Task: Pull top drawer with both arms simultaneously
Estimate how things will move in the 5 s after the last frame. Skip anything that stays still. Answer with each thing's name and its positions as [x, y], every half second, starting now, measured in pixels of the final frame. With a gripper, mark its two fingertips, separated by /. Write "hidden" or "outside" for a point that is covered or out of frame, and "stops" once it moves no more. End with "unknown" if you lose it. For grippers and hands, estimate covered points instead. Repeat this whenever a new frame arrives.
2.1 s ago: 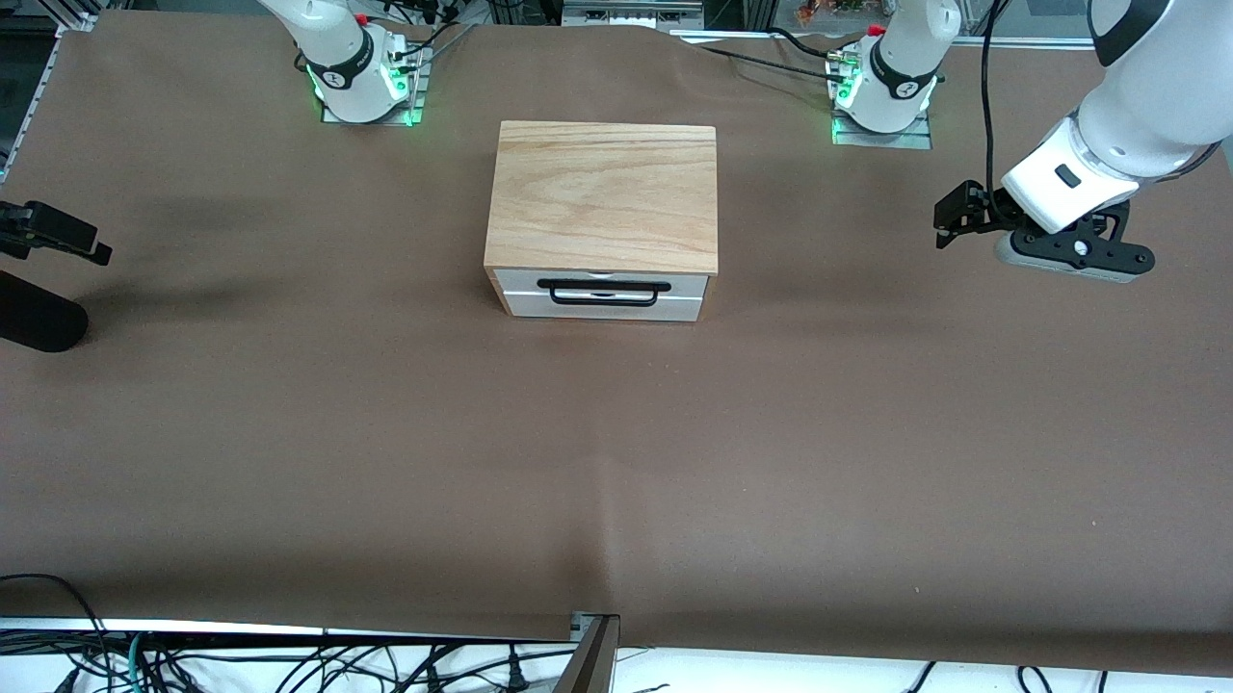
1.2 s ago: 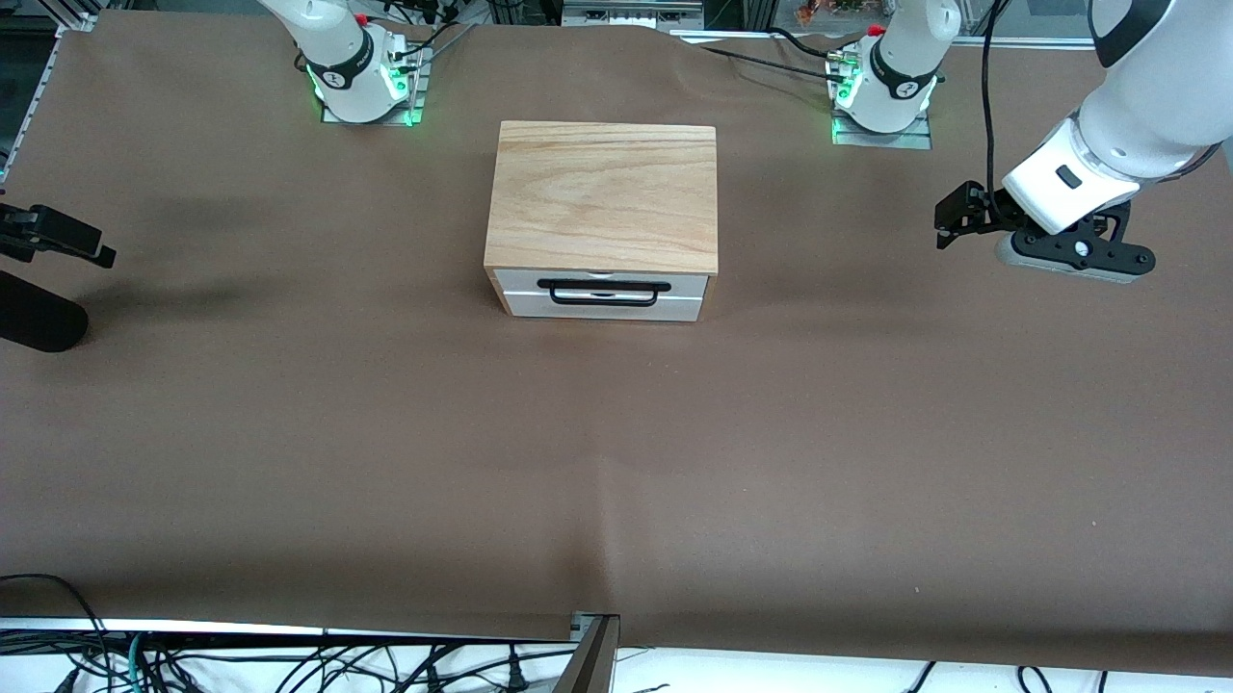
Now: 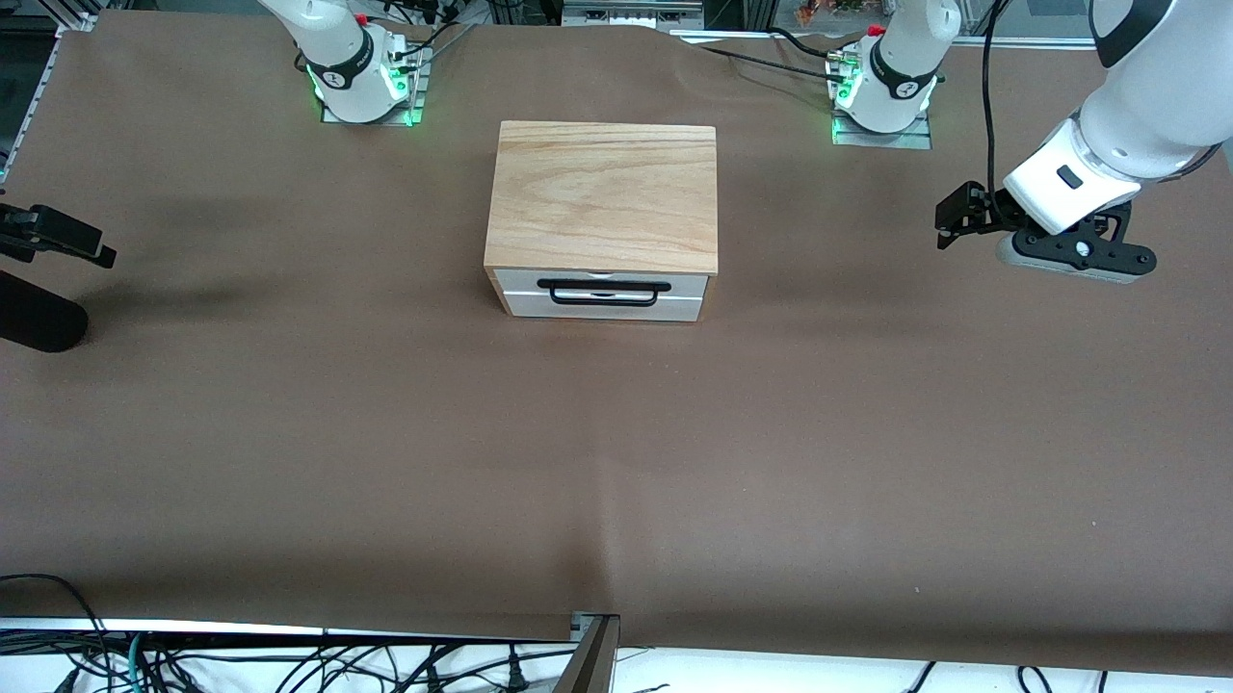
robot's left gripper: [941, 242]/[1014, 255] [941, 242]/[1014, 255] [942, 242]/[1015, 255] [938, 245]/[1010, 257] [883, 232]/[941, 248] [783, 249]/[808, 275] [705, 275]/[710, 294] [669, 297]/[673, 312] [644, 289]/[648, 302] [638, 289]/[641, 294] [640, 291]/[641, 295]
robot's right gripper: [36, 255]/[109, 260] [36, 255]/[109, 260] [34, 255]/[107, 260] [57, 263]/[128, 267] [171, 289]/[229, 285] [287, 325]/[301, 318] [406, 354]/[402, 336] [504, 350]/[502, 328] [542, 328]/[539, 304] [560, 311]/[557, 287] [573, 302]/[570, 283]

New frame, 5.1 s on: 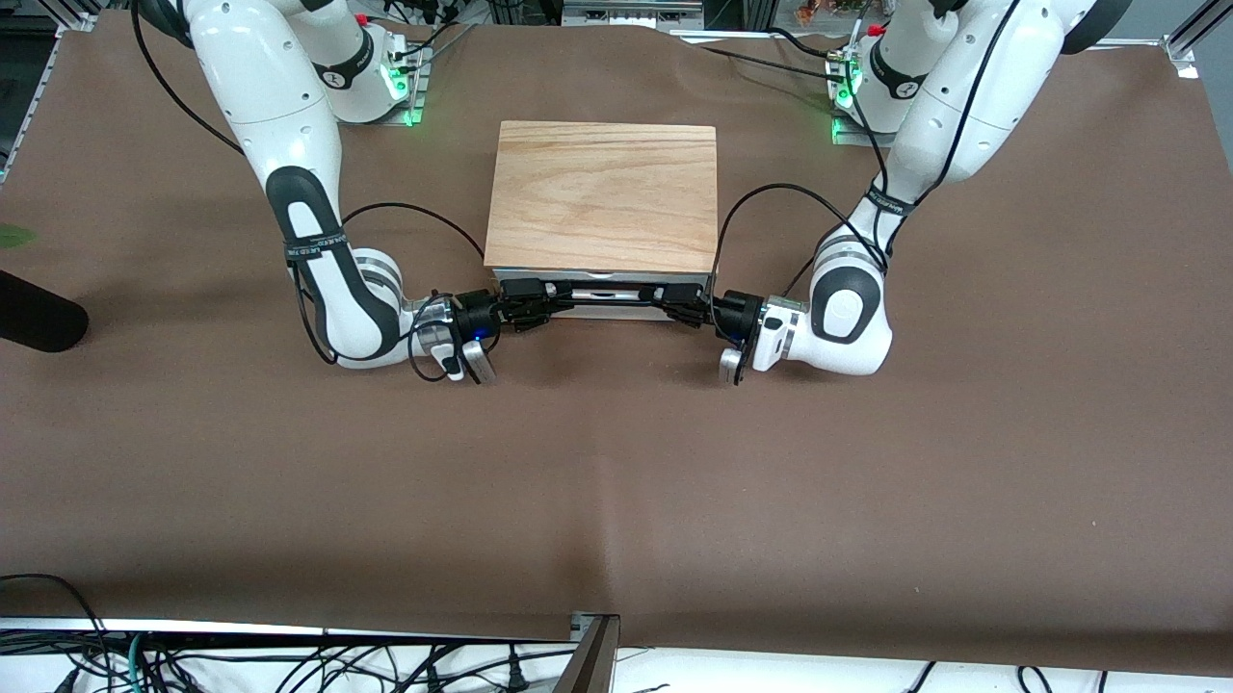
wooden drawer with white front and black handle: [601, 219] [601, 221] [601, 223] [601, 225] [600, 244] [599, 264] [597, 280] [597, 290] stops
robot's left gripper: [640, 291]/[641, 295] [640, 291]/[641, 295] [639, 291]/[640, 295] [638, 300]/[639, 304] [636, 325]/[637, 328] [634, 344]/[636, 347] [633, 359]/[634, 361] [633, 371]/[635, 373] [636, 363]/[642, 370] [643, 366]/[648, 372] [653, 373]/[659, 379]
robot's right gripper: [575, 299]/[573, 285] [576, 295]/[574, 285] [576, 291]/[576, 287] [575, 300]/[574, 296] [573, 325]/[572, 321] [571, 345]/[570, 341] [570, 360]/[568, 356] [569, 374]/[568, 370] [525, 426]/[522, 415] [497, 442]/[494, 422] [446, 447]/[453, 437]

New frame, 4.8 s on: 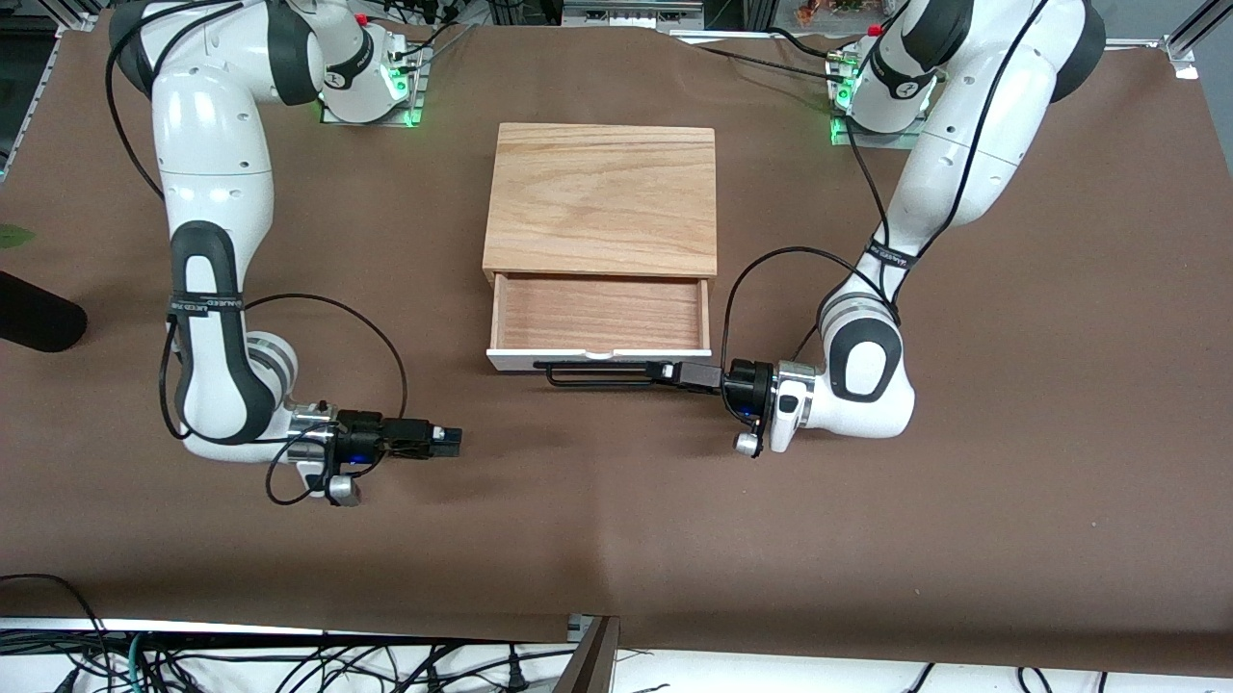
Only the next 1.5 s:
robot's left gripper: [646, 367]/[652, 373] [672, 386]/[682, 394] [728, 420]/[747, 432] [839, 433]/[879, 449]
robot's right gripper: [462, 449]/[464, 436] [435, 444]/[447, 436] [383, 437]/[409, 435] [323, 431]/[367, 434]

